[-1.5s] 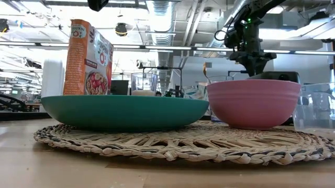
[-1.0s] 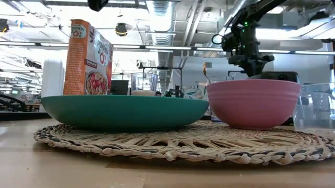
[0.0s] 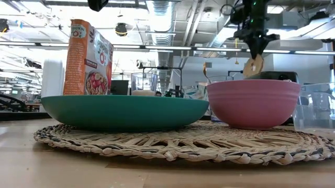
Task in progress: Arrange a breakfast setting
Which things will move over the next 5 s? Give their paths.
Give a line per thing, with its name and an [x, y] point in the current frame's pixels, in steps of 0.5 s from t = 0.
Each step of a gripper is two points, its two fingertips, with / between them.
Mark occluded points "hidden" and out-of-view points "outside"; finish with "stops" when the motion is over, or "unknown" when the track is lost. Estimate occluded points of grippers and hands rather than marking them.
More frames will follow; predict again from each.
bagel half: [253, 68] [254, 42] [254, 16] [224, 0] hidden [140, 45] [132, 81] [131, 97] hidden hidden hidden
robot's right gripper: [256, 62]/[259, 62] [258, 41]/[261, 42] [257, 12]/[259, 16] outside outside [161, 23]/[164, 30] [141, 69]/[146, 75] [141, 89]/[147, 94] [138, 87]/[150, 99] [166, 8]/[175, 29] outside/[244, 6]

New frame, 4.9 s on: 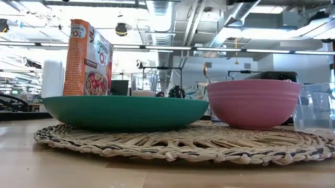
clear plastic bin: [317, 107] [317, 107] [317, 107] [317, 107] [317, 107] [317, 107] [319, 107] [322, 108] [323, 108] [320, 108] [320, 108]
robot's right gripper: outside/[231, 7] outside/[282, 3] outside outside outside outside outside outside outside outside outside/[239, 5]

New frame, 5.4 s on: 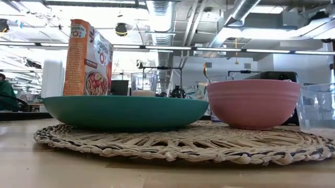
red apple: hidden hidden hidden hidden hidden hidden hidden [180, 23] [183, 69] [183, 91] [182, 100]
robot's right gripper: outside outside outside outside outside outside outside [176, 9]/[185, 28] [176, 60]/[187, 71] [173, 91]/[187, 98] [176, 100]/[191, 105]

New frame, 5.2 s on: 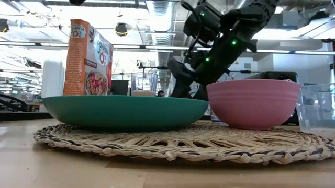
robot's left gripper: outside outside outside outside outside outside outside [212, 23]/[231, 9] [203, 43]/[220, 33] [199, 60]/[217, 52] [201, 69]/[219, 62]
robot's right gripper: [173, 103]/[188, 108] [172, 102]/[191, 109] [171, 94]/[190, 103] [173, 79]/[191, 89] [190, 46]/[205, 61] [221, 19]/[231, 35] [241, 7]/[245, 23] [251, 9]/[253, 25] [255, 15]/[257, 29] stops

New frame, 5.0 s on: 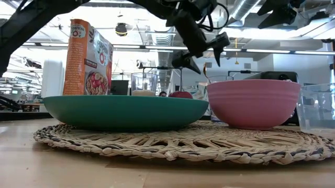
gold spoon: [214, 90] [214, 90] [215, 90] [223, 87] [233, 81] [232, 76] [231, 53] [223, 31] [213, 3] hidden hidden
clear empty drinking glass: [220, 99] [220, 99] [220, 99] [229, 98] [241, 97] stops
robot's left gripper: [201, 69]/[219, 62] [201, 68]/[212, 64] [204, 67]/[210, 65] [212, 62]/[215, 60] [214, 60]/[214, 60] [216, 53]/[217, 52] [216, 29]/[216, 28] [209, 6]/[209, 6] outside outside outside
robot's right gripper: [257, 17]/[258, 30] [257, 17]/[258, 30] [257, 17]/[258, 30] [258, 18]/[259, 32] [259, 20]/[260, 33] [260, 21]/[261, 33] [260, 21]/[261, 33] [259, 20]/[260, 33] [259, 20]/[260, 33] [259, 20]/[261, 33] [256, 24]/[258, 37]

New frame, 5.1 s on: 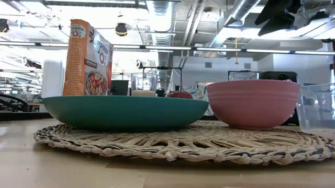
gold spoon: hidden hidden [31, 67] [33, 98] [36, 110] [45, 119] [50, 124] [48, 126] stops
robot's left gripper: outside [74, 1]/[74, 0] [66, 54]/[66, 54] [65, 86]/[66, 86] [68, 100]/[68, 100] [70, 111]/[70, 110] [74, 113]/[76, 108] [70, 99]/[73, 92] [85, 31]/[84, 17] outside outside
robot's right gripper: [255, 26]/[257, 38] [252, 27]/[256, 40] [252, 27]/[256, 40] [251, 27]/[257, 40] [252, 26]/[257, 40] [252, 26]/[257, 40] [252, 26]/[257, 40] [252, 26]/[257, 40] [250, 25]/[255, 39] outside/[241, 0] outside

